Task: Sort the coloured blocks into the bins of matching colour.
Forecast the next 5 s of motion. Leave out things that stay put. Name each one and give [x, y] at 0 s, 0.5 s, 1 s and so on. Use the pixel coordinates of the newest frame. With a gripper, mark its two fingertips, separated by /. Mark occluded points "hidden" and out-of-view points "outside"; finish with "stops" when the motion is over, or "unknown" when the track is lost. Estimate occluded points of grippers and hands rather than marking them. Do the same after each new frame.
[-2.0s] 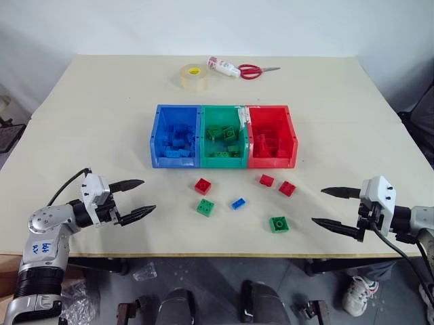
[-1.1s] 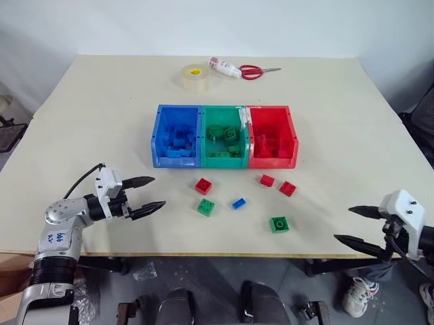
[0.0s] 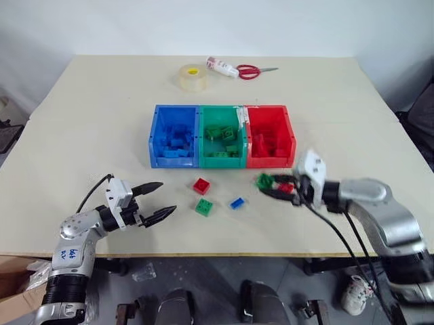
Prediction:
green square block: [264, 181] [212, 137] stops
red square block: [285, 188] [284, 188] [283, 188] [283, 188] [283, 188] [280, 167] [272, 149] [265, 144] stops
left gripper: [163, 183]/[177, 207] [171, 179]/[184, 201] [170, 180]/[183, 203] [170, 181]/[182, 204] [167, 182]/[180, 207] [163, 183]/[176, 209] [165, 183]/[177, 208] [167, 182]/[178, 208] [167, 184]/[178, 209] [164, 187]/[175, 213] [164, 187]/[175, 213]
right gripper: [269, 177]/[259, 190] [235, 112]/[219, 134] [268, 146]/[253, 169] [300, 180]/[288, 204] [283, 177]/[274, 192] [282, 160]/[271, 171] [295, 161]/[285, 178] [316, 180]/[305, 203] [319, 188]/[309, 215] [266, 173]/[255, 195] [262, 171]/[253, 186]

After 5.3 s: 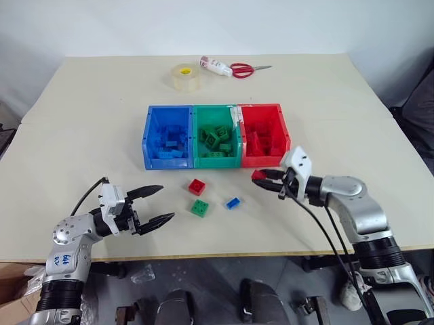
small red block: [258, 176] [260, 138] [256, 135] [256, 135] [255, 135] [256, 135] hidden hidden hidden hidden [253, 135]
small blue block: [233, 203] [232, 203] [233, 203] [232, 203] [232, 203] [227, 190] [212, 157] [183, 138] [170, 136] stops
left gripper: [164, 187]/[175, 213] [169, 182]/[180, 209] [172, 181]/[182, 208] [169, 183]/[176, 212] [167, 188]/[172, 218] [167, 191]/[171, 222] [168, 189]/[173, 221] [169, 187]/[176, 219] [169, 188]/[177, 218] [150, 203]/[161, 233] [142, 213]/[156, 243]
right gripper: [260, 171]/[252, 180] [272, 121]/[256, 139] [290, 145]/[277, 171] [309, 177]/[302, 209] [269, 187]/[268, 219] [227, 180]/[228, 206] [211, 150]/[209, 166] [185, 117]/[178, 135] [195, 122]/[186, 151] [244, 161]/[241, 192] [275, 183]/[275, 213]

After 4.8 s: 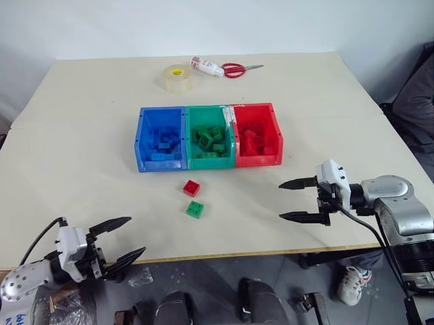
green square block: [205, 141] [213, 141] [212, 141] [218, 142] [218, 141] [217, 139] [214, 139] [214, 139] [216, 139] [217, 139] hidden
red square block: [257, 142] [265, 142] [264, 142] [270, 144] [270, 144] [271, 143] [268, 143] [267, 143] [270, 144] [271, 144] [275, 144]
small red block: [250, 135] [257, 136] [257, 136] [262, 137] [263, 137] [264, 137] [260, 136] [260, 136] [263, 137] [264, 137] [267, 138]
small blue block: [170, 138] [178, 138] [177, 138] [183, 138] hidden hidden [180, 138] [180, 138] [183, 137] [184, 137] hidden
green studded block: [195, 209] [200, 208] [200, 208] [209, 195] [223, 148] [232, 148] [229, 148] [229, 148] [231, 148] [232, 148] hidden
red square block: [191, 188] [197, 187] [197, 187] [202, 186] [202, 185] [203, 184] [200, 185] [200, 185] [202, 185] [206, 186] [241, 152]
left gripper: [132, 218]/[146, 248] [157, 205]/[171, 235] [195, 198]/[206, 224] [208, 186]/[215, 203] [220, 136]/[231, 153] [217, 129]/[232, 154] [158, 177]/[170, 205] [142, 193]/[154, 222] [192, 177]/[204, 203] [209, 177]/[219, 195] [241, 142]/[252, 157]
right gripper: [278, 186]/[279, 215] [271, 179]/[269, 209] [278, 181]/[275, 212] [286, 182]/[280, 214] [293, 181]/[283, 212] [292, 183]/[281, 213] [282, 176]/[277, 207] [275, 173]/[273, 204] [273, 178]/[269, 209] [277, 181]/[271, 212] [290, 179]/[279, 209]

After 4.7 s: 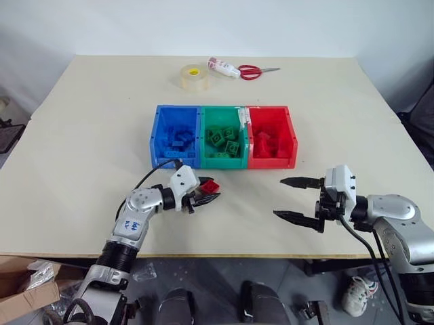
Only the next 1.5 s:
red square block: [210, 187] [262, 128] [277, 135] [275, 135]
left gripper: [214, 179]/[221, 193] [259, 118]/[273, 133] [269, 100]/[292, 123] [200, 159]/[212, 185]
right gripper: [279, 181]/[273, 211] [297, 178]/[283, 208] [303, 179]/[287, 208] [291, 171]/[282, 201]

